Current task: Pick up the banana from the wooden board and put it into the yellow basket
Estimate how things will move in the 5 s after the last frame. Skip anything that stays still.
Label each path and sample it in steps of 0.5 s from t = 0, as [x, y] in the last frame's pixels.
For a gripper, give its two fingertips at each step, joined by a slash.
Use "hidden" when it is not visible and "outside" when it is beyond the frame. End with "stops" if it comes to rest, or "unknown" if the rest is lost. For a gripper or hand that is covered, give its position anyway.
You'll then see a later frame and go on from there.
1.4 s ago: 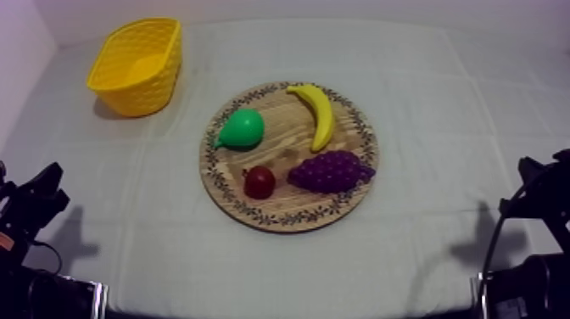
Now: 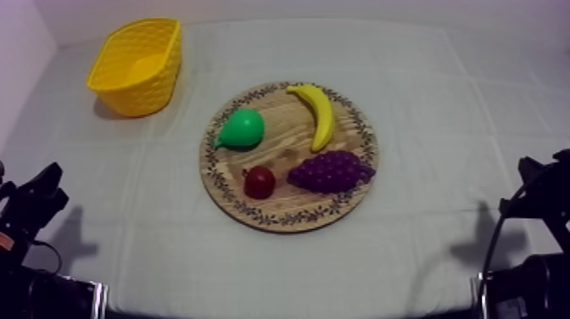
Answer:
robot's left gripper: [59, 169]/[59, 169] [60, 170]/[60, 170] [50, 126]/[50, 126] [104, 65]/[104, 65] [206, 39]/[208, 39] [252, 60]/[257, 59] [255, 68]/[288, 68] [248, 72]/[301, 73] [269, 86]/[320, 89] [292, 98]/[337, 103] [311, 108]/[353, 114]

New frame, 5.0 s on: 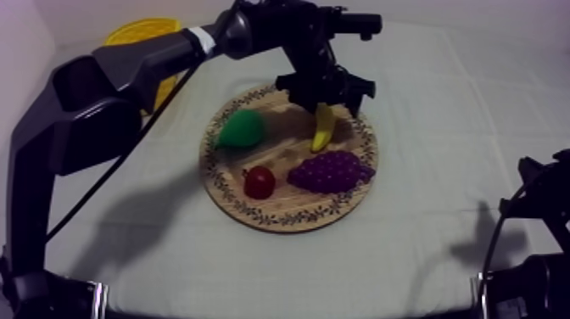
yellow banana: [321, 114] [326, 114] [319, 106] [244, 59] [143, 32] [121, 48] [124, 68] [132, 72] [137, 72] stops
robot's left gripper: [311, 108]/[353, 114] [316, 113]/[348, 117] [319, 113]/[338, 115] [250, 50]/[267, 51] [139, 30]/[153, 27] [118, 51]/[133, 47] [108, 63]/[137, 55] [113, 56]/[122, 54] [92, 58]/[93, 58] [55, 116]/[55, 116] [58, 174]/[58, 174]

